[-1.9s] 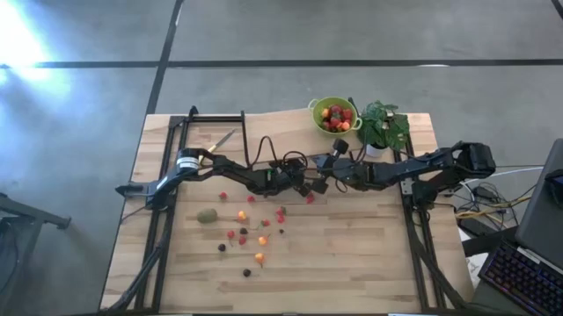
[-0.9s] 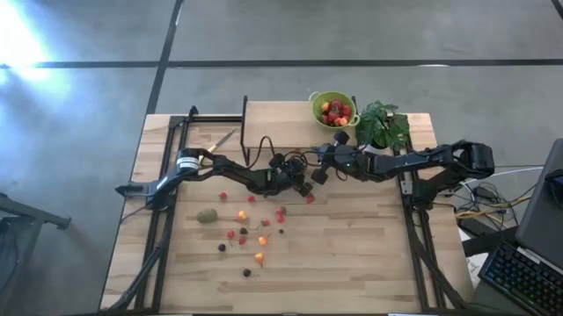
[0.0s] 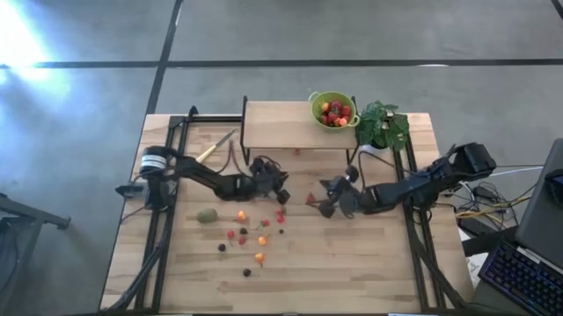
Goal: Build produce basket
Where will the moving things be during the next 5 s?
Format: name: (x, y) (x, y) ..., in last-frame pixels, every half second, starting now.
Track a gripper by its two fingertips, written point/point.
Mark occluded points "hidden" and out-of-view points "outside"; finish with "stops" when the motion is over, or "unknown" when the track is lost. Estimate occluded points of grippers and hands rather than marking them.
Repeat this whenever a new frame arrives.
robot's left gripper: (287, 174)/(289, 176) (283, 166)/(285, 169) (279, 161)/(281, 163) (289, 165)/(291, 167) (300, 170)/(300, 170) (296, 164)/(301, 166) (290, 155)/(300, 159) (293, 153)/(304, 157) (298, 153)/(308, 158) (305, 158)/(314, 165) (302, 158)/(312, 164)
robot's right gripper: (320, 181)/(320, 181) (312, 176)/(312, 176) (314, 169)/(314, 169) (339, 166)/(339, 166) (361, 158)/(361, 158) stops

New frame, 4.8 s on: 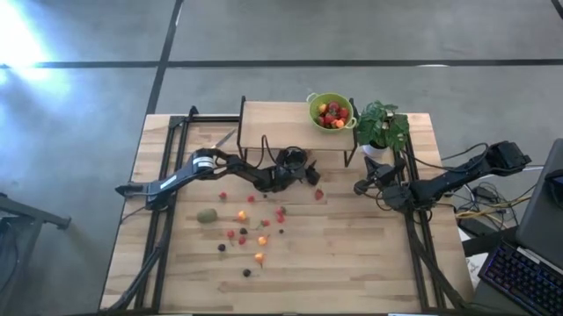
robot's left gripper: (304, 158)/(313, 165) (301, 157)/(312, 164) (298, 151)/(311, 158) (297, 149)/(311, 155) (297, 148)/(311, 153) (295, 148)/(309, 153) (296, 148)/(307, 152) (299, 149)/(305, 151) (302, 157)/(307, 159) (303, 163)/(308, 166) (307, 175)/(312, 178)

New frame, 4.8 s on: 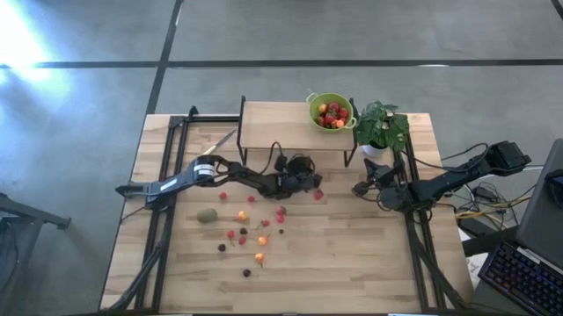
red strawberry: hidden hidden hidden hidden (321, 145) (318, 110) stops
red strawberry: (318, 194) (325, 207) stops
robot's left gripper: (305, 169)/(309, 172) (311, 183)/(315, 187) (316, 194)/(319, 199) (318, 183)/(320, 189) (321, 140)/(325, 146) (316, 108)/(320, 114) (314, 108)/(318, 115) (311, 105)/(317, 115) (292, 117)/(298, 127) (275, 137)/(281, 146) (271, 147)/(275, 156)
robot's right gripper: (364, 159)/(364, 159) (363, 161)/(363, 160) (359, 166)/(359, 166) (358, 168)/(358, 168) (358, 168)/(358, 168) (358, 168)/(358, 168) (358, 168)/(358, 168) (357, 168)/(357, 168) (343, 178)/(343, 178) (335, 189)/(336, 184) (327, 212)/(331, 200)

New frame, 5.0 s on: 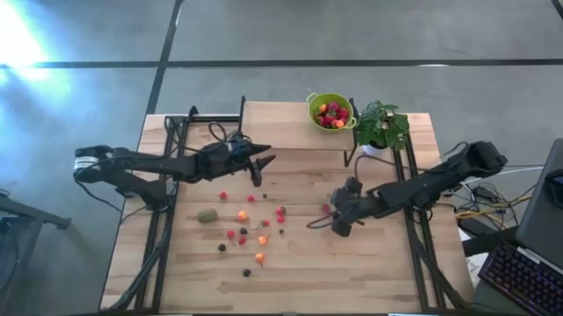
red strawberry: (325, 207) hidden hidden hidden hidden hidden (332, 140) (333, 119) (333, 114) stops
robot's right gripper: (327, 212)/(331, 200) (322, 220)/(328, 204) (319, 215)/(325, 201) (320, 212)/(323, 204) (320, 211)/(323, 204) (314, 196)/(317, 188) (327, 143)/(331, 135) (333, 116)/(338, 109) (334, 116)/(339, 110) (334, 119)/(341, 110) (332, 115)/(340, 104)

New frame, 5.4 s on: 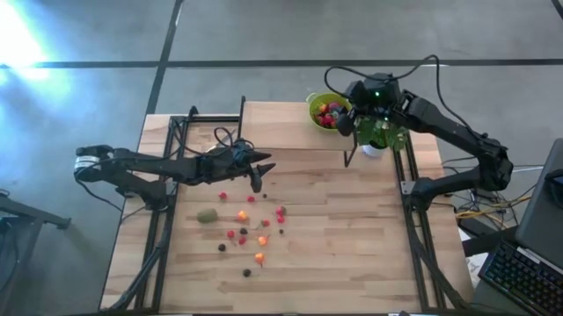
small red raspberry: (223, 195) (223, 195) hidden hidden (223, 195) hidden hidden hidden hidden (246, 193) (260, 188)
robot's left gripper: (271, 156)/(275, 164) (267, 161)/(271, 170) (250, 176)/(252, 185) (226, 184)/(230, 193) (215, 184)/(220, 192) (214, 193)/(220, 200) (215, 194)/(221, 202) (217, 196)/(223, 204) (220, 199)/(221, 201) (221, 196)/(221, 197) (256, 190)/(256, 190)
robot's right gripper: (333, 107)/(340, 97) (333, 106)/(340, 97) (334, 105)/(339, 98) (335, 104)/(338, 99) (335, 103)/(337, 100) (336, 103)/(337, 100) (335, 104)/(338, 100) (335, 106)/(339, 100) (335, 106)/(339, 101) (338, 107)/(339, 105) (328, 130)/(329, 126)

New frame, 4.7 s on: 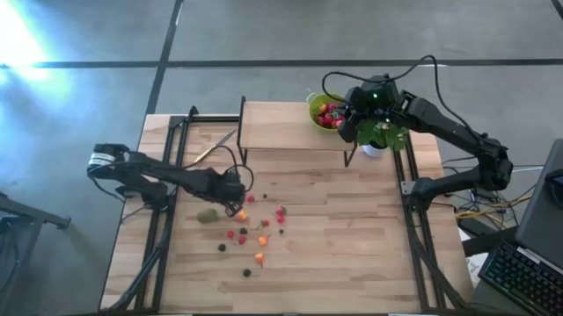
small red raspberry: (246, 193) (268, 185) (288, 178) (309, 175) (317, 172) stops
robot's left gripper: (228, 193)/(229, 193) (271, 186)/(271, 186) (287, 179)/(287, 179) (311, 176)/(311, 176) (317, 172)/(318, 172) (318, 171)/(318, 171) (317, 171)/(317, 171) (317, 171)/(317, 172) (317, 171)/(317, 171) (317, 171)/(317, 172) (315, 167)/(318, 178)
robot's right gripper: (336, 111)/(337, 109) (324, 146)/(324, 141) (318, 175)/(318, 165) (317, 181)/(317, 168) (318, 181)/(317, 169) (318, 173)/(319, 167) stops

